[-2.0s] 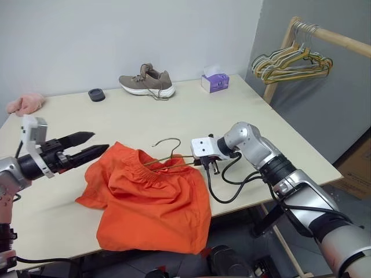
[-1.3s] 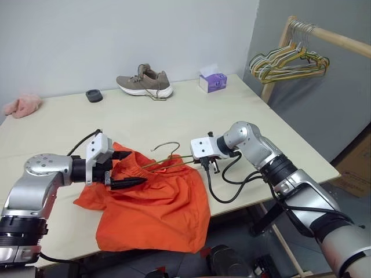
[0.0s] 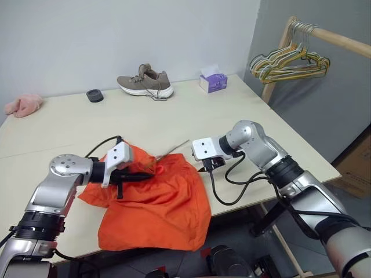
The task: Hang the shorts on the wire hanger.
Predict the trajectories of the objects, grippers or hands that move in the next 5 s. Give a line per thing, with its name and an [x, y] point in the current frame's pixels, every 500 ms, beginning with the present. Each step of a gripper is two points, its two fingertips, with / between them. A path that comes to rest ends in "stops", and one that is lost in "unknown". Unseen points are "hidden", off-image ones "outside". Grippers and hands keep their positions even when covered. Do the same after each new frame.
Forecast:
orange shorts: [151, 199] [147, 196] [149, 195] [163, 185] [171, 182] [174, 181] [177, 180] [180, 177] [186, 171] [188, 171] [188, 177]
olive wire hanger: [154, 161] [141, 133] [146, 125] [158, 125] [159, 133] [159, 142] [157, 149] [155, 152] [156, 157] [160, 159] [167, 161]
left gripper: [153, 174]/[155, 175] [140, 151]/[141, 152] [147, 147]/[148, 148] [160, 147]/[161, 149] [160, 158]/[161, 160] [160, 170]/[161, 171] [159, 177]/[159, 179] [157, 181]/[158, 183] [154, 184]/[155, 186] [157, 185]/[158, 186] [164, 187]/[165, 189]
right gripper: [197, 171]/[193, 153] [184, 164]/[194, 144] [176, 169]/[187, 150] [200, 145]/[202, 142] [216, 139]/[218, 136] [224, 136]/[225, 133] [220, 130]/[221, 127] [222, 126]/[223, 122] [232, 118]/[233, 114] [231, 120]/[232, 116] [222, 137]/[223, 130]

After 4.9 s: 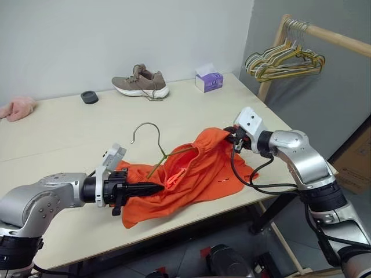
orange shorts: [188, 177] [187, 179] [185, 181] [184, 184] [184, 185] [180, 180] [228, 164] [276, 149] [317, 140] [336, 130] [339, 130]
olive wire hanger: [166, 161] [169, 163] [170, 165] [172, 169] [177, 172] [188, 165] [252, 150] [315, 135] [361, 122] hidden hidden
left gripper: [163, 186]/[165, 188] [164, 189]/[165, 190] [165, 191]/[166, 192] [164, 194]/[166, 196] [164, 192]/[165, 196] [154, 164]/[157, 180] [177, 146]/[184, 165] [200, 128]/[211, 150] [219, 113]/[234, 140] [229, 109]/[247, 138] [237, 104]/[256, 134]
right gripper: [223, 134]/[224, 129] [219, 151]/[218, 132] [218, 171]/[211, 145] [218, 179]/[211, 153] [215, 171]/[211, 163] [224, 173]/[223, 167] [267, 171]/[267, 166] [310, 169]/[311, 165] [341, 159]/[343, 156] [344, 134]/[346, 131] [346, 129]/[348, 126]

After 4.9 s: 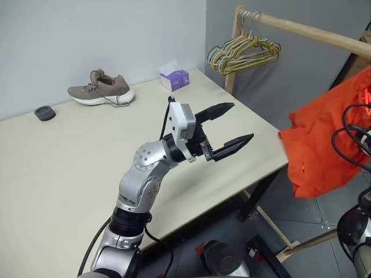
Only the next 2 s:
orange shorts: [339, 129] [339, 133] [341, 139] [342, 145] [345, 155]
left gripper: [235, 104]/[254, 134] [245, 101]/[265, 132] [223, 105]/[246, 131] [157, 117]/[190, 127] [110, 133]/[146, 135]
right gripper: [347, 127]/[349, 125] [343, 134]/[345, 131] [321, 126]/[331, 119] [270, 110]/[294, 99] [238, 115]/[264, 104]

